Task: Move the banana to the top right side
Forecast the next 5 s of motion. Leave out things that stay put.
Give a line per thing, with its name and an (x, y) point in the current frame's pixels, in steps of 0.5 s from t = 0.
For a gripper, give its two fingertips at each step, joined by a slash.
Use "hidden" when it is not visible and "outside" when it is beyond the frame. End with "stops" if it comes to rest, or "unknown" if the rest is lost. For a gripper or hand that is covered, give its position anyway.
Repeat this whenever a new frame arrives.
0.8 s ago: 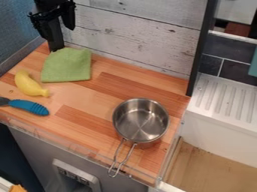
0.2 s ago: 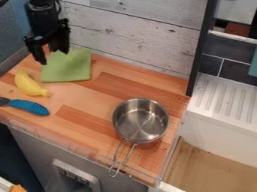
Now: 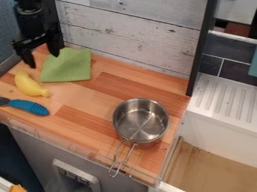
yellow toy banana: (30, 85) (30, 85) (30, 85) (31, 84) (32, 76) (55, 62) (92, 56) (124, 66) (137, 74) (145, 80) (149, 84)
black robot gripper: (34, 68)/(57, 57) (13, 75)/(38, 64) (12, 86)/(36, 74) (16, 91)/(34, 80) (17, 83)/(33, 72) (41, 69)/(56, 58) (76, 64)/(91, 52) (108, 74)/(122, 62) (121, 80)/(135, 69) (129, 86)/(143, 75) (134, 90)/(147, 79)

